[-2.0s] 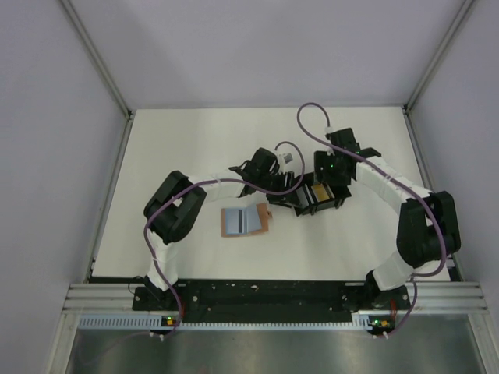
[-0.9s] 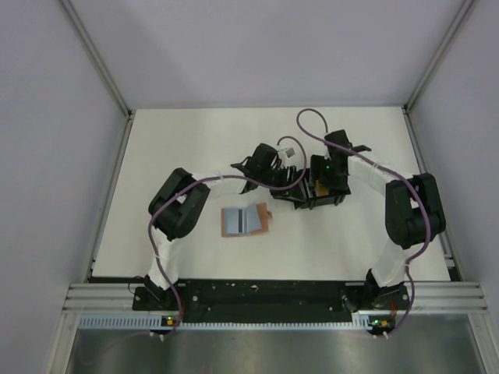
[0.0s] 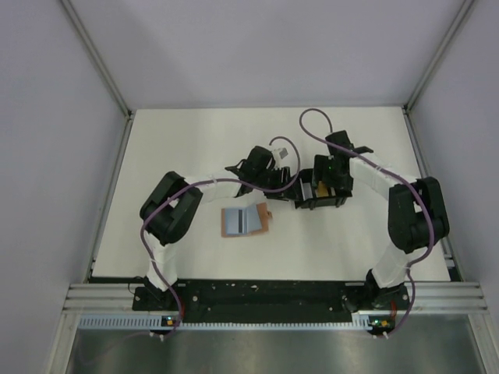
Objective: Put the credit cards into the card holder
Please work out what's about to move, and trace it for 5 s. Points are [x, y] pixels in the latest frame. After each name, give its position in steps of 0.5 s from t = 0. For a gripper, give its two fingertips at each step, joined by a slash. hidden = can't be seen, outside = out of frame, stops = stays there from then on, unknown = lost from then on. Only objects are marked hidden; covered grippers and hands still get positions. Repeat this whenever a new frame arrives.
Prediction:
black card tray: [322, 188] [324, 185] [322, 185] [317, 182] [317, 182] [321, 184] [321, 184] [315, 185] [315, 190] [316, 192] [317, 197]
gold credit card: [322, 188] [323, 185] [320, 185] [312, 182] [310, 183] [312, 184] [313, 184] [308, 186] [304, 191] [301, 192] hidden
robot's left gripper: [289, 198]/[297, 198] [288, 205]/[297, 204] [292, 207]/[299, 206] [293, 209]/[299, 208] [293, 207]/[300, 206] [290, 204]/[297, 204] [287, 195]/[295, 195] [291, 197]/[297, 196] [290, 205]/[296, 203] [290, 206]/[296, 204] [291, 209]/[297, 208]
robot's right gripper: [315, 188]/[336, 191] [314, 191]/[335, 193] [313, 188]/[331, 191] [309, 180]/[323, 184] [301, 184]/[311, 187] [310, 179]/[327, 183] [310, 188]/[330, 192] [299, 185]/[314, 187] [302, 191]/[308, 192] [300, 188]/[304, 188] [294, 193]/[299, 194]

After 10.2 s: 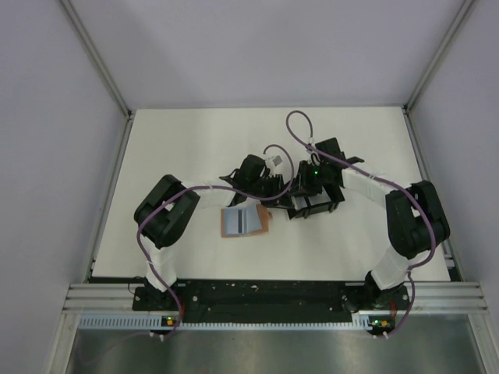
grey card with black stripe: [310, 197] [310, 196] [308, 196] [305, 195] [302, 194] [300, 193] hidden [252, 216] [257, 215] stops
robot's left gripper: [290, 206]/[294, 206] [290, 207]/[294, 206] [290, 207]/[293, 206] [287, 205]/[291, 205] [277, 201]/[284, 201] [232, 193]/[245, 189] [196, 214]/[211, 206] [210, 230]/[223, 225] [215, 231]/[228, 226] [220, 229]/[231, 225] [230, 223]/[235, 221]
robot's right gripper: [289, 194]/[292, 195] [295, 192]/[295, 192] [297, 198]/[299, 199] [303, 189]/[303, 189] [302, 179]/[302, 179] [286, 179]/[286, 179] [252, 190]/[252, 190] [250, 218]/[250, 218] [257, 214]/[257, 214] stops

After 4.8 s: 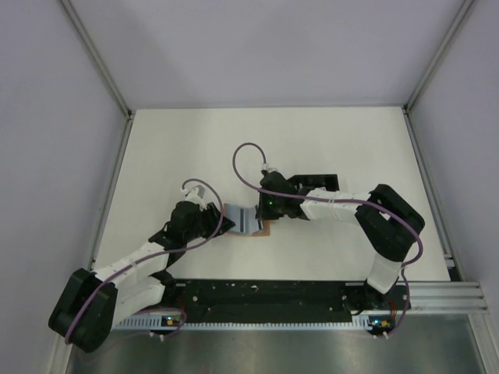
grey card with black stripe: [260, 218] [260, 218] [260, 218] [260, 218] [261, 218] [263, 217] [269, 207] [255, 223] [253, 223] [251, 221] [251, 219]
robot's left gripper: [227, 225]/[234, 223] [233, 221]/[235, 221] [237, 220]/[238, 220] [230, 225]/[234, 224] [229, 221]/[238, 219] [232, 227]/[234, 227] [231, 228]/[231, 228] [225, 230]/[233, 228] stops
robot's right gripper: [258, 216]/[258, 216] [258, 216]/[258, 216] [258, 216]/[258, 216] [257, 216]/[257, 216] [257, 216]/[257, 216] [259, 218]/[259, 218] [271, 204]/[271, 204] [254, 222]/[254, 222] [253, 219]/[253, 219] [249, 220]/[249, 220] [247, 217]/[247, 217]

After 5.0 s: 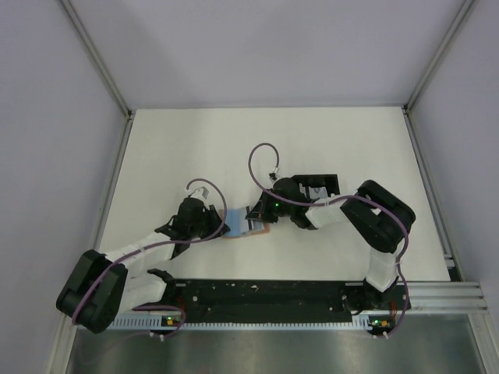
brown card holder with blue sleeves: [246, 221] [246, 221] [247, 221] [252, 222] [259, 223] stops
grey card with black stripe: [251, 219] [249, 219] [249, 221] [256, 222] [263, 222] [266, 222] [267, 222] [266, 223] [264, 223] [261, 223] [259, 224]
robot's left gripper: [225, 230]/[229, 229] [227, 230]/[232, 229] [227, 229]/[234, 227] [228, 229]/[234, 227] [230, 229]/[234, 227] [237, 229]/[241, 228] stops
robot's right gripper: [247, 216]/[247, 216] [243, 218]/[243, 218] [238, 219]/[240, 220] [243, 220]/[251, 220] [249, 219]/[260, 218] [249, 220]/[261, 219] [251, 220]/[263, 219] [254, 220]/[268, 219] [249, 223]/[261, 222] stops

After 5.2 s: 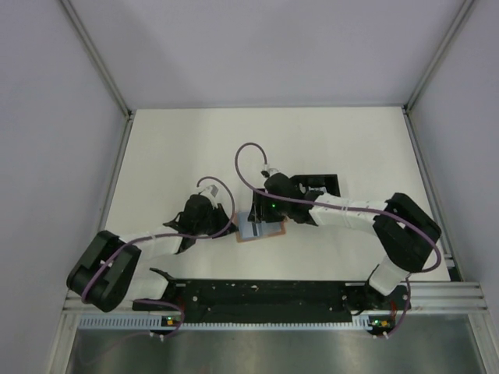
robot's left gripper: [236, 228]/[237, 228] [224, 211]/[238, 208] [255, 190]/[269, 188] [273, 197]/[284, 195] [275, 202]/[283, 200] [278, 205]/[284, 204] stops
robot's right gripper: [250, 218]/[261, 217] [283, 189]/[297, 191] [301, 189]/[314, 193] [292, 193]/[302, 197] [288, 190]/[295, 193] [284, 190]/[293, 194] [284, 190]/[292, 194] [283, 190]/[292, 193] [285, 190]/[290, 192] [287, 190]/[290, 191] [292, 188]/[292, 188]

